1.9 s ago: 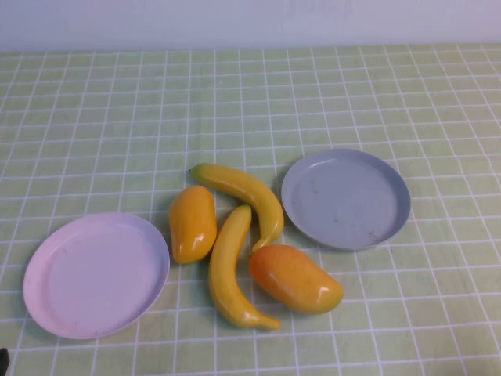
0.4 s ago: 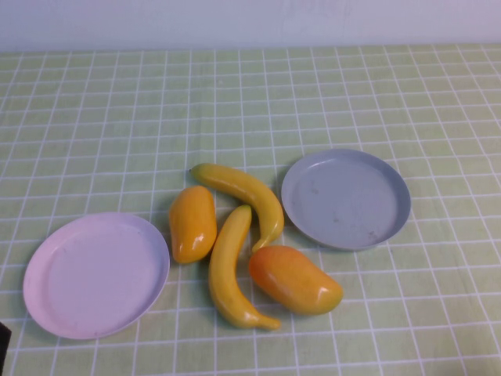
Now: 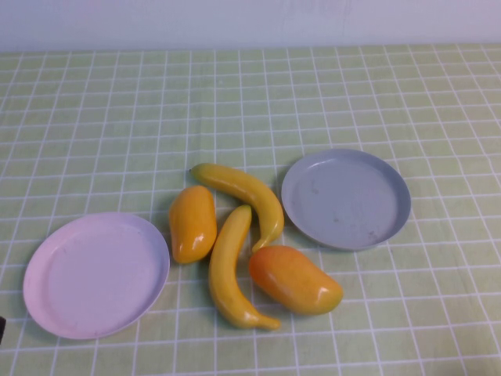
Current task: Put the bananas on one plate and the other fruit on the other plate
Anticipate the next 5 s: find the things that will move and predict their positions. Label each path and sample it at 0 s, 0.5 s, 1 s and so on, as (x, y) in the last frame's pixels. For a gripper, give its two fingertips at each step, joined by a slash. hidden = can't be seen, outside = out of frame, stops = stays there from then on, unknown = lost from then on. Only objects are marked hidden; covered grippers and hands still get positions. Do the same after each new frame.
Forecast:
yellow-orange mango: (193, 224) (193, 224) (193, 224) (193, 224) (192, 224) (192, 225) (193, 217) (193, 168) (105, 240) (51, 282) (63, 282)
robot's left gripper: outside (43, 275)/(43, 275) (149, 218)/(149, 218) (184, 191)/(202, 194) (177, 196)/(224, 201) (172, 218)/(218, 223) (181, 209)/(219, 214) (183, 160)/(221, 170) (103, 178)/(148, 195) (34, 263)/(81, 276) (49, 265)/(92, 275)

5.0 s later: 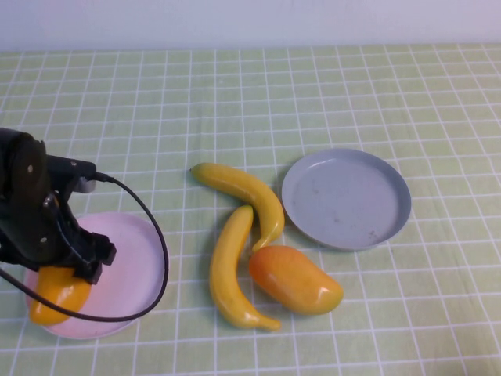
red-orange mango: (295, 279) (295, 279) (295, 279) (295, 279) (295, 279) (294, 279) (292, 279) (289, 280) (293, 269) (288, 233) (196, 217)
robot's left gripper: (49, 265)/(92, 275) (45, 255)/(97, 265) (120, 203)/(168, 221) (275, 222)/(273, 273) (303, 257)/(284, 300) (332, 268)/(311, 313) (324, 274)/(301, 318) (317, 276)/(294, 315) (317, 274)/(295, 312) (322, 204)/(337, 246) (197, 192)/(230, 224)

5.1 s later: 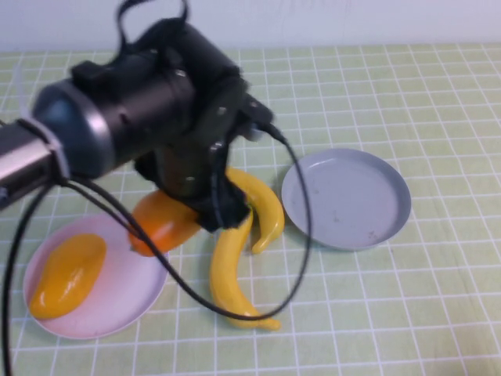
red-orange mango: (173, 215) (139, 251) (127, 272) (126, 275) (133, 276) stops
robot's left gripper: (172, 189)/(208, 219) (123, 227)/(160, 248) (125, 248)/(160, 270) (103, 241)/(147, 269) (127, 175)/(129, 176) (72, 256)/(73, 256) (68, 320)/(69, 320) outside outside outside outside

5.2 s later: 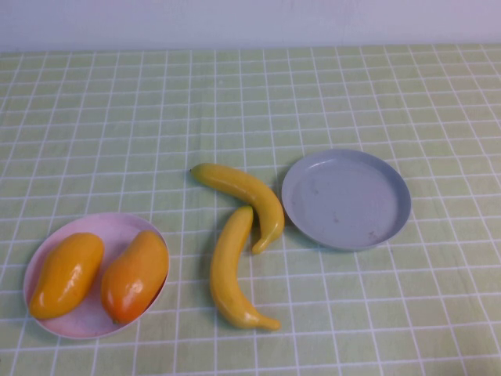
yellow banana: (233, 273) (233, 273) (233, 273) (233, 273) (233, 273) (238, 236) (244, 200) (343, 175) (390, 177) (376, 185) (374, 186)
robot's right gripper: outside outside outside (439, 257)/(439, 257) (239, 279)/(276, 268) (208, 283)/(244, 271) (205, 274)/(228, 264) (341, 174)/(365, 171) (365, 185)/(387, 183) (340, 194)/(377, 189) (249, 175)/(276, 154)

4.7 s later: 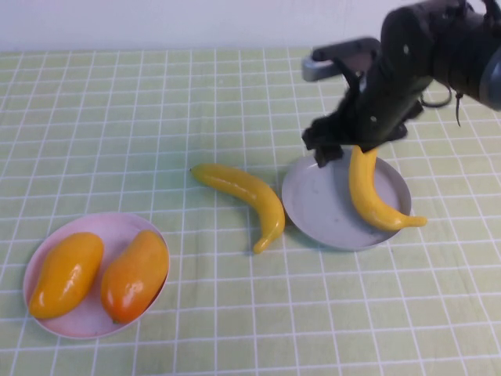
yellow banana: (247, 197) (247, 197) (247, 191) (258, 172) (311, 179) (332, 189) (333, 193) stops
robot's right gripper: (318, 162)/(355, 151) (241, 188)/(266, 168) (241, 200)/(260, 183) (246, 160)/(266, 152) (323, 183)/(345, 177) (319, 188)/(352, 179) (303, 157)/(309, 155) (406, 235)/(406, 235) outside outside outside

